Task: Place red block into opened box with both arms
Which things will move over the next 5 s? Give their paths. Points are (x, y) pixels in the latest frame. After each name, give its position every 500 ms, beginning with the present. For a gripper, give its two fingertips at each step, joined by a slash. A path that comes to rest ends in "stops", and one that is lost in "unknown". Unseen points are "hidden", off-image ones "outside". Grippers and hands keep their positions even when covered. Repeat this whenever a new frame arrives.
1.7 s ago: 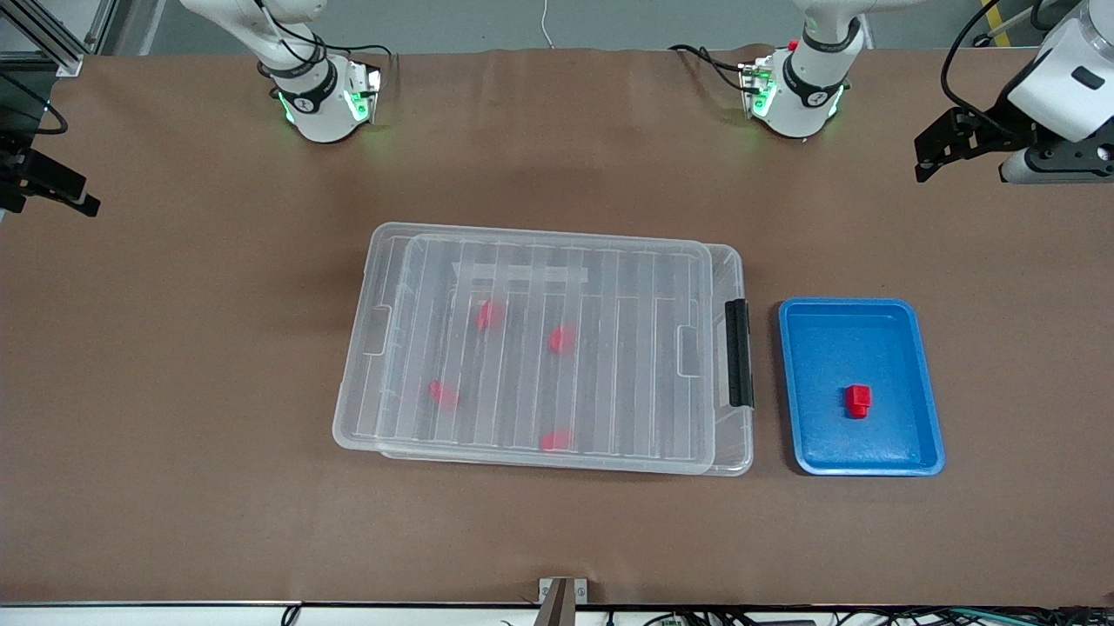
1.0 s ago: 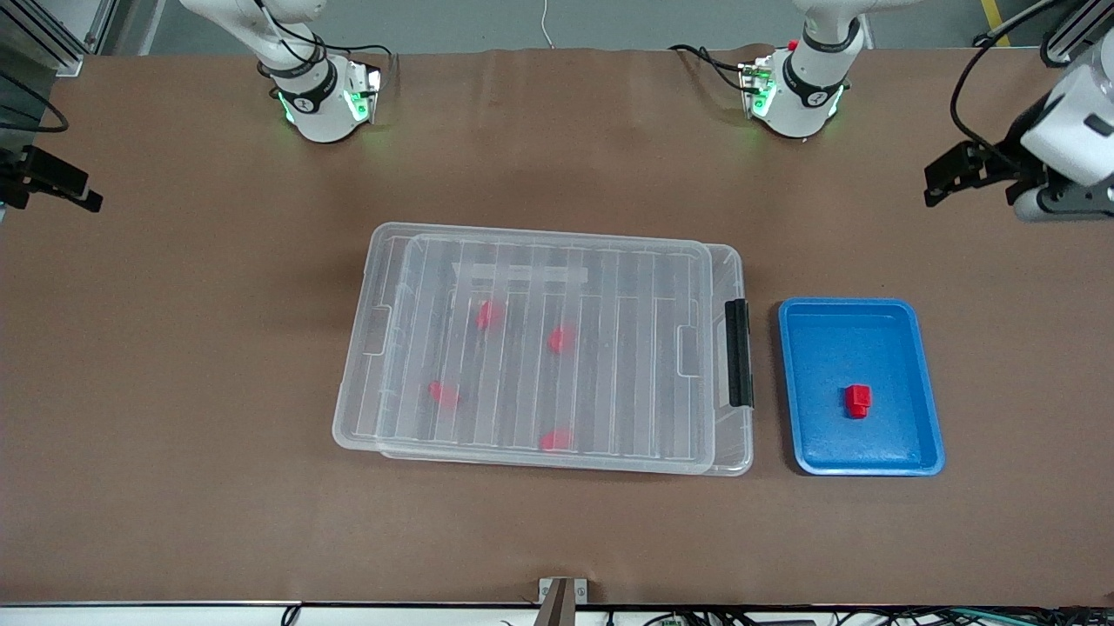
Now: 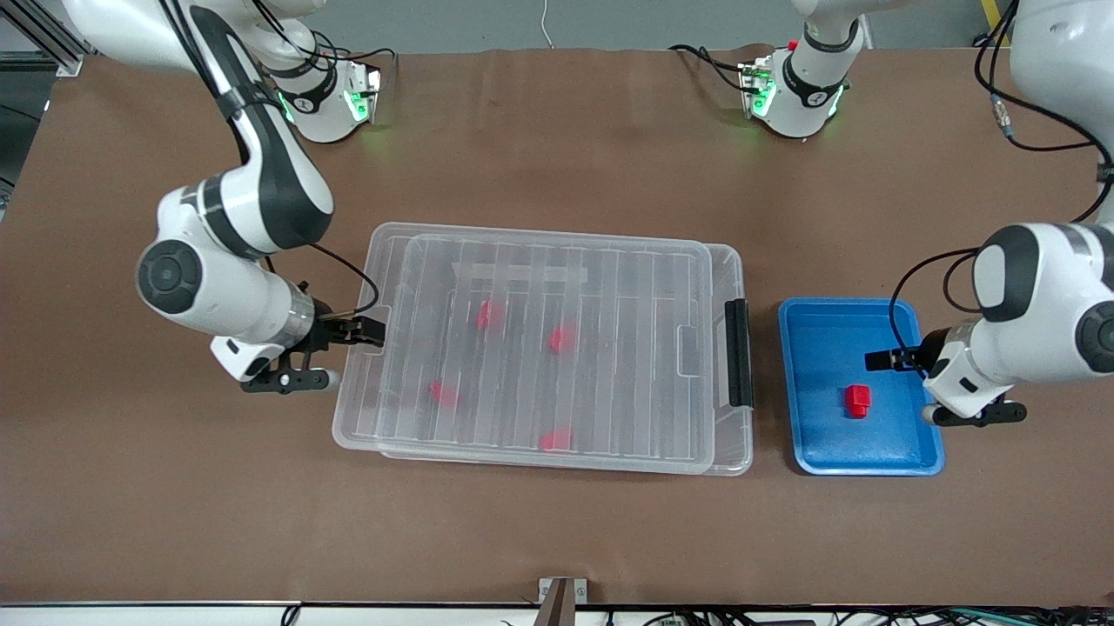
red block: (858, 402) (858, 402) (858, 402) (870, 407) (876, 391) (808, 360) hidden hidden hidden hidden hidden
clear plastic box lid: (531, 346) (531, 346) (503, 345) (450, 342) (419, 341) stops
robot's left gripper: (870, 364)/(921, 360) (850, 388)/(894, 385) (840, 396)/(866, 394) (852, 405)/(869, 404) (867, 384)/(888, 384) (788, 349)/(809, 347) (690, 329)/(711, 326) (663, 339)/(682, 337) (640, 342)/(658, 340) stops
robot's right gripper: (328, 344)/(380, 340) (326, 345)/(376, 341) (290, 345)/(342, 343) (221, 338)/(276, 341) (192, 338)/(248, 340) (111, 315)/(172, 325) (32, 191)/(99, 202) (37, 196)/(104, 204) (22, 195)/(90, 203) stops

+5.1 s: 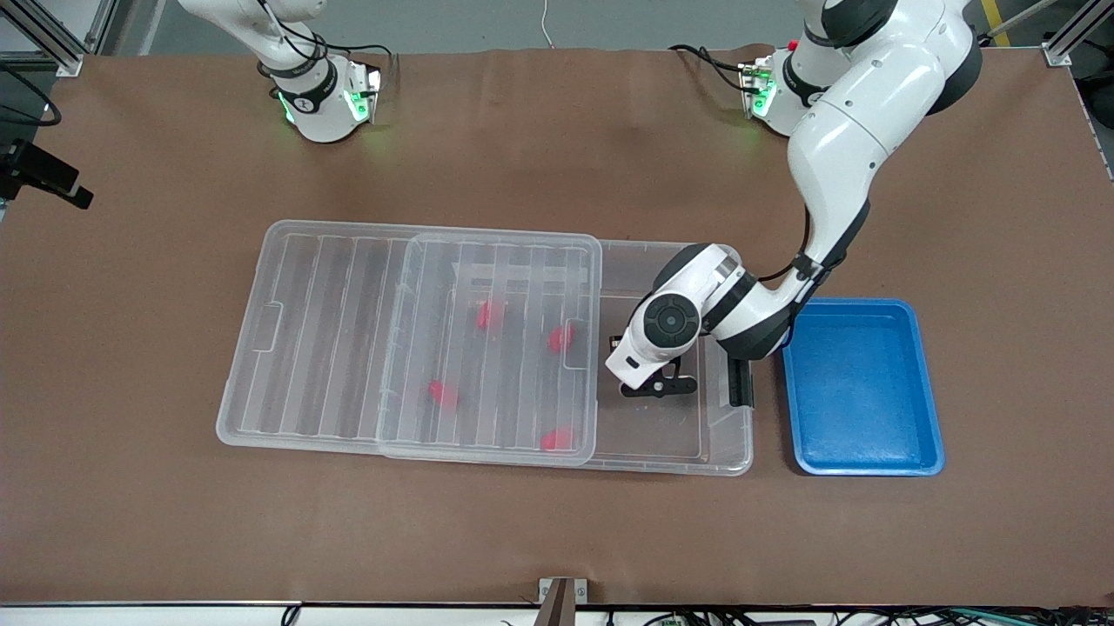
clear plastic box lid: (416, 341) (416, 341) (416, 341) (416, 341) (416, 341) (434, 342) (481, 344) (521, 346) (533, 346) stops
robot's left gripper: (634, 346)/(651, 345) (632, 351)/(661, 349) (639, 362)/(690, 356) (733, 345)/(798, 335) (881, 288)/(955, 276) (963, 231)/(1042, 230) (931, 194)/(1008, 198) (925, 179)/(1003, 184) (917, 178)/(994, 184) stops
robot's right gripper: (20, 195)/(89, 203) (20, 195)/(89, 203) (30, 203)/(92, 209) (126, 303)/(134, 302) (201, 344)/(202, 344) (249, 345)/(250, 345) (304, 342)/(304, 342) (342, 344)/(342, 344) (351, 344)/(352, 344) stops

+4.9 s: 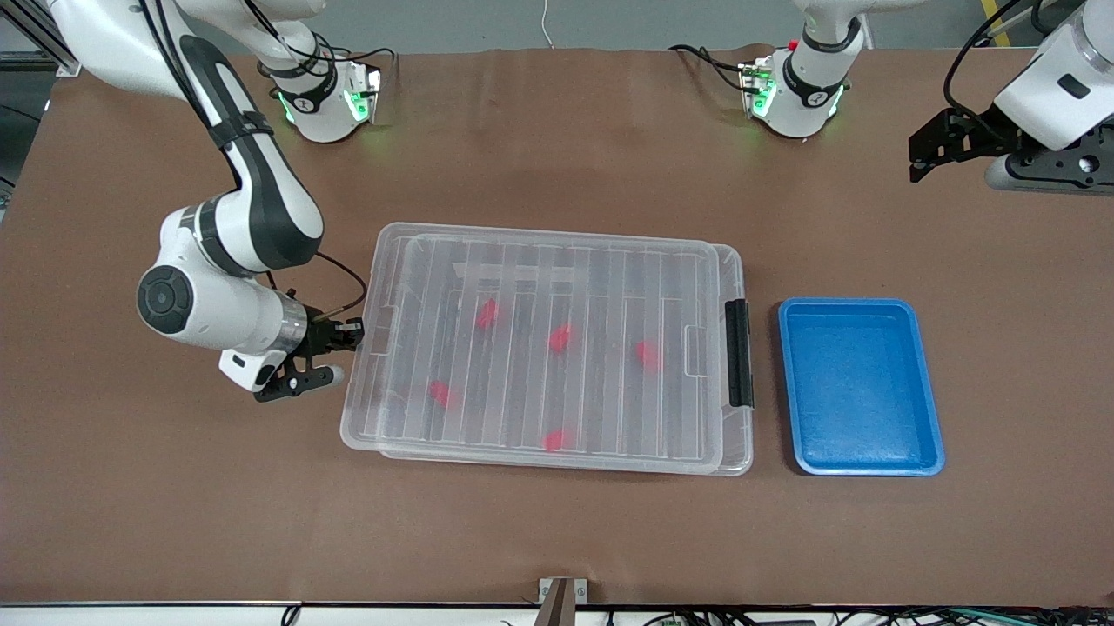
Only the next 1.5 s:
robot's right gripper: (357, 344)/(358, 344) (257, 353)/(297, 354) (97, 261)/(162, 276) (18, 182)/(91, 192)

